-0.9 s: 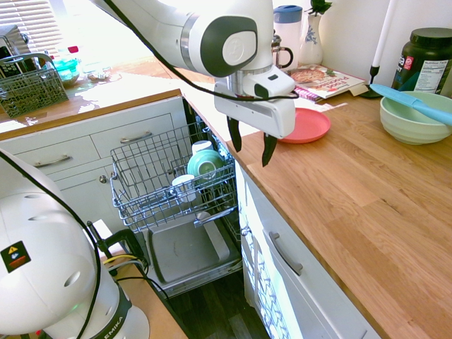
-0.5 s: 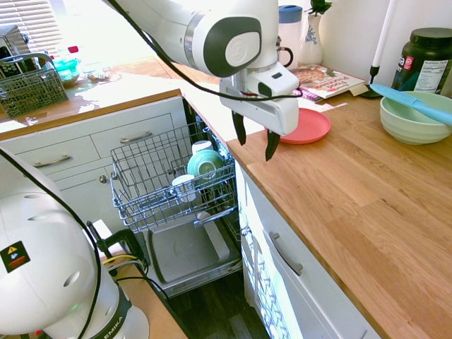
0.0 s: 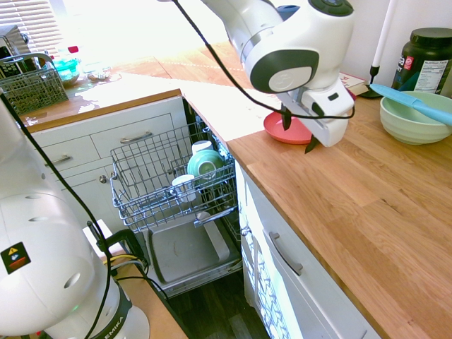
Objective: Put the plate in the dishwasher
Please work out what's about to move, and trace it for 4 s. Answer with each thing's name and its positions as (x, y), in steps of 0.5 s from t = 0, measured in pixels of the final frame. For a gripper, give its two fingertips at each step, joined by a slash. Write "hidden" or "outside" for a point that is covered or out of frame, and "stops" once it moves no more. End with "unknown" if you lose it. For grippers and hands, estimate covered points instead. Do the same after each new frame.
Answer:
red plastic plate: (296, 126) (295, 126) (294, 125) (294, 122) (292, 110) (280, 86) (169, 103) (162, 138) (162, 147)
robot gripper: (286, 130)/(306, 153) (291, 132)/(306, 150) (296, 133)/(306, 147) (301, 131)/(308, 140) (309, 112)/(314, 119) (304, 79)/(307, 83) (180, 88)/(183, 87) (166, 118)/(170, 117) (160, 126)/(163, 124)

